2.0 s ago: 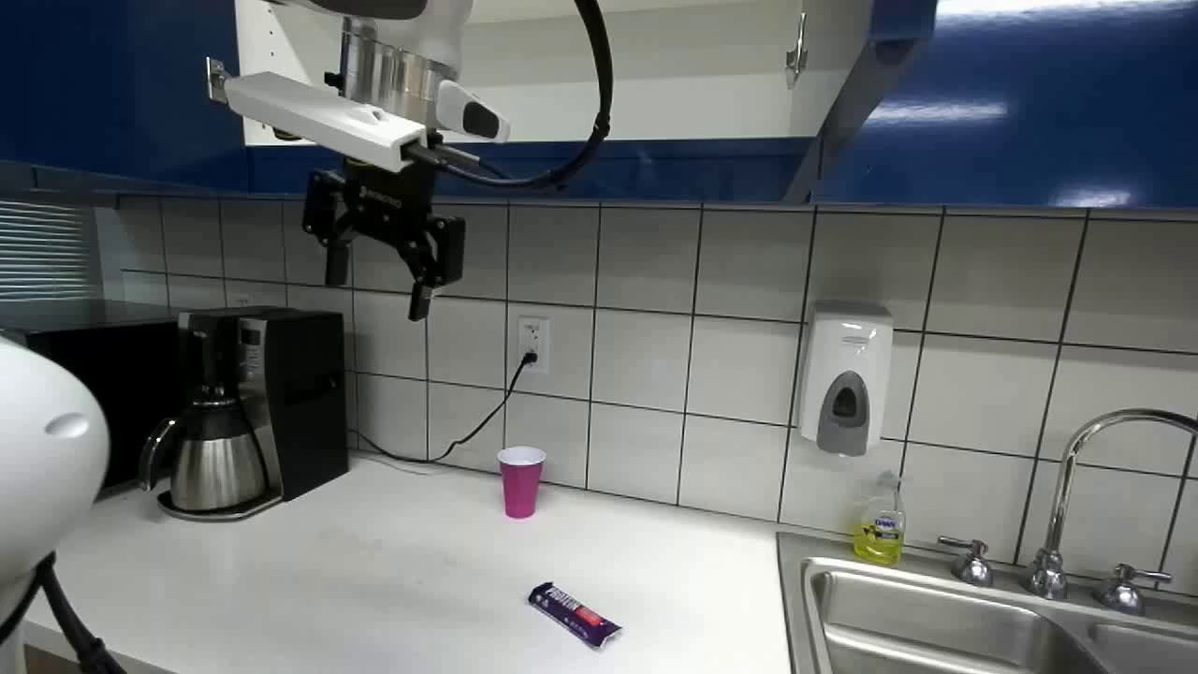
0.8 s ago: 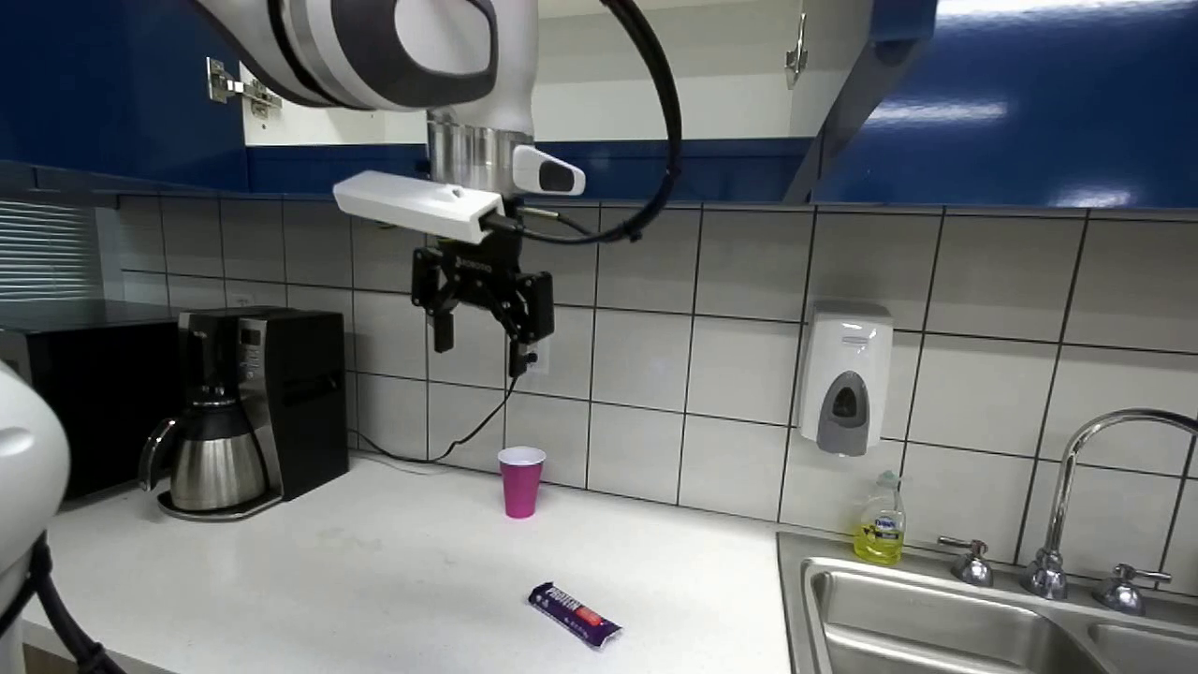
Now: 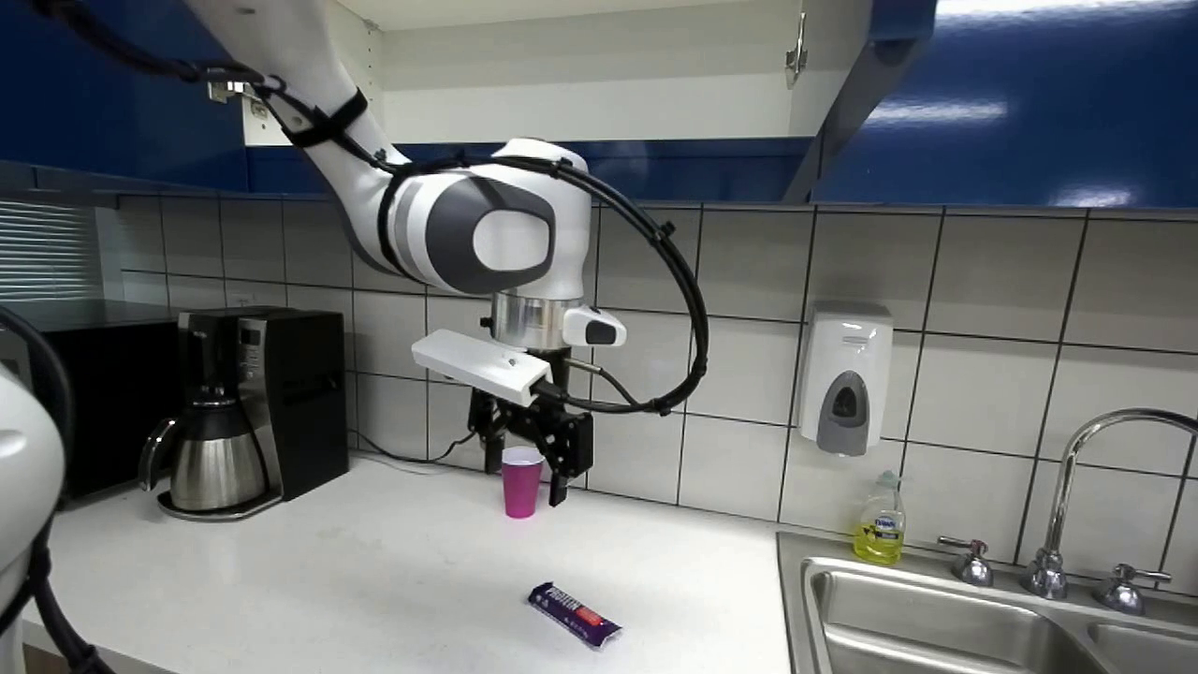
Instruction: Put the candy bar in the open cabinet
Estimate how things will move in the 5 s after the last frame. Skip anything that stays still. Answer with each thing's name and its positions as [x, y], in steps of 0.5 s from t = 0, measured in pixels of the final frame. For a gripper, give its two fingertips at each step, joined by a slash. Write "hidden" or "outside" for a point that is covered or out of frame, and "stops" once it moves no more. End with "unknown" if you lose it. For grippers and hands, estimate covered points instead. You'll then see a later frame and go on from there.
gripper: [558, 501]/[495, 475] [578, 539]/[522, 509] [596, 562]/[542, 534] [607, 579]/[553, 555] [606, 592]/[552, 569] [607, 594]/[552, 572] [612, 591]/[553, 577] [609, 590]/[545, 588] [609, 587]/[548, 601] [603, 578]/[548, 598] [595, 581]/[544, 604]

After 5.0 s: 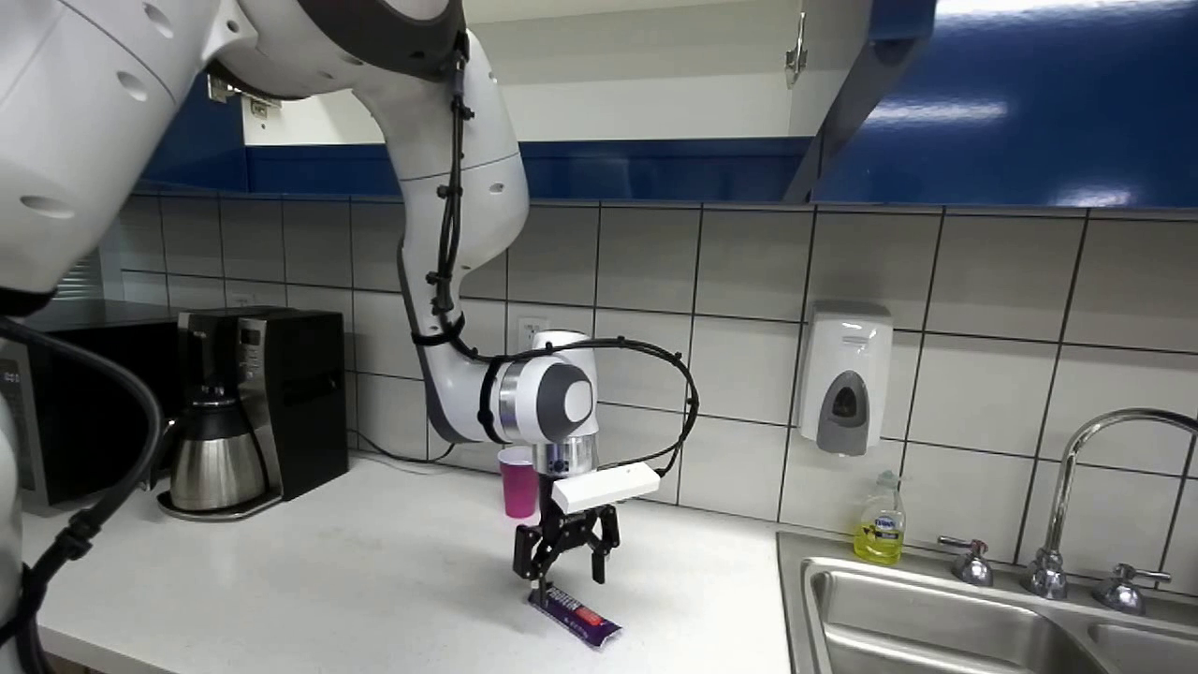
purple candy bar: [575, 614] [575, 614] [575, 614] [575, 614] [577, 614] [576, 613] [573, 597] [552, 571] [524, 559] [489, 549] [470, 515]
gripper: [595, 581]/[544, 604] [591, 594]/[542, 619] [593, 600]/[545, 625] [592, 601]/[546, 625] [585, 612]/[564, 623] [585, 612]/[565, 622] [583, 596]/[561, 605] [569, 565]/[545, 572] [535, 562]/[508, 563] [508, 549]/[480, 550] [487, 509]/[459, 510]

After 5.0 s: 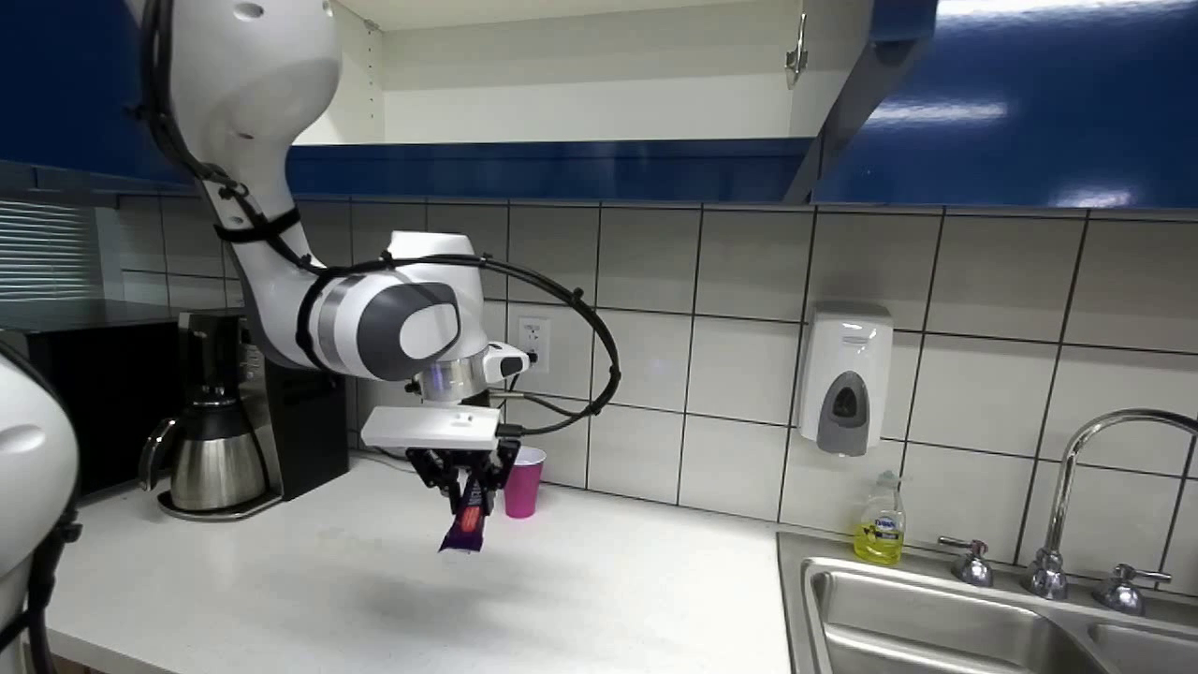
purple candy bar: [470, 515] [482, 420] [468, 374] [452, 331] [437, 287] [427, 232] [425, 169] [438, 127] [459, 109] [471, 108] [485, 127]
gripper: [487, 509]/[459, 510] [499, 415]/[473, 416] [495, 360]/[468, 361] [479, 319]/[451, 320] [459, 280]/[429, 281] [450, 224]/[420, 225] [445, 160]/[416, 161] [460, 118]/[433, 119] [480, 104]/[454, 104] [492, 106]/[468, 105] [506, 122]/[484, 120]

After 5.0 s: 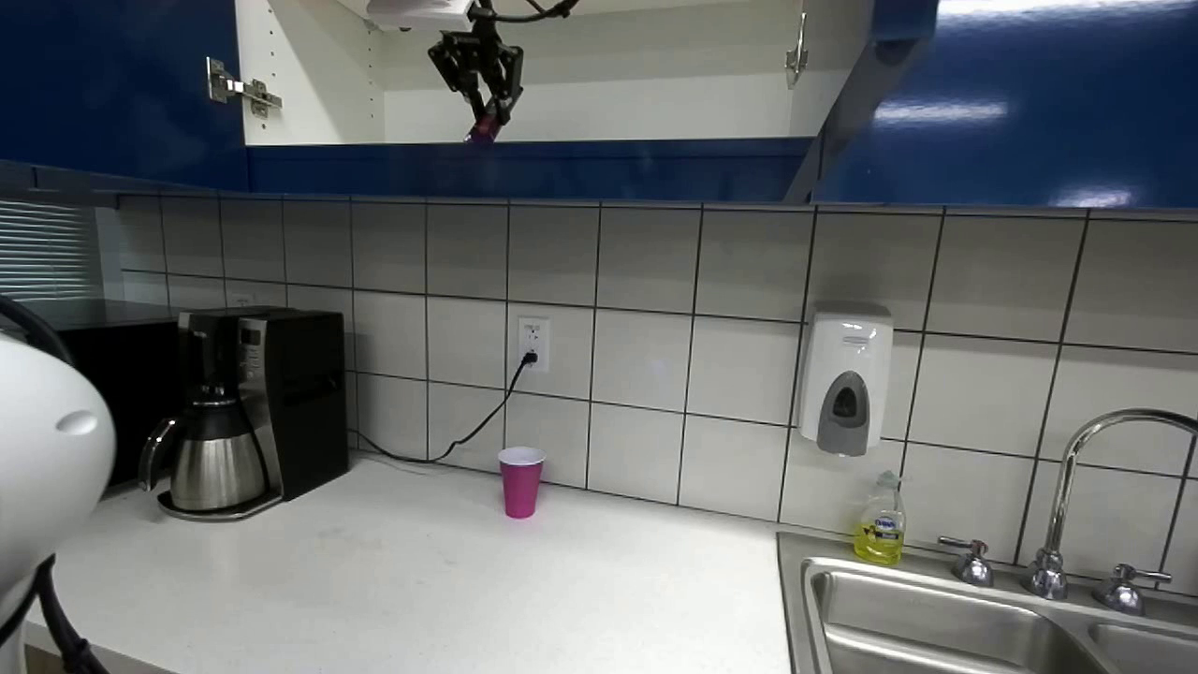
gripper: [506, 122]/[484, 120] [516, 133]/[493, 131] [534, 126]/[487, 122] [531, 115]/[481, 112] [507, 103]/[450, 102] [467, 106]/[403, 106] [449, 148]/[380, 142] [456, 230]/[388, 221] [465, 313]/[401, 303] [458, 367]/[392, 359] [450, 412]/[382, 407]

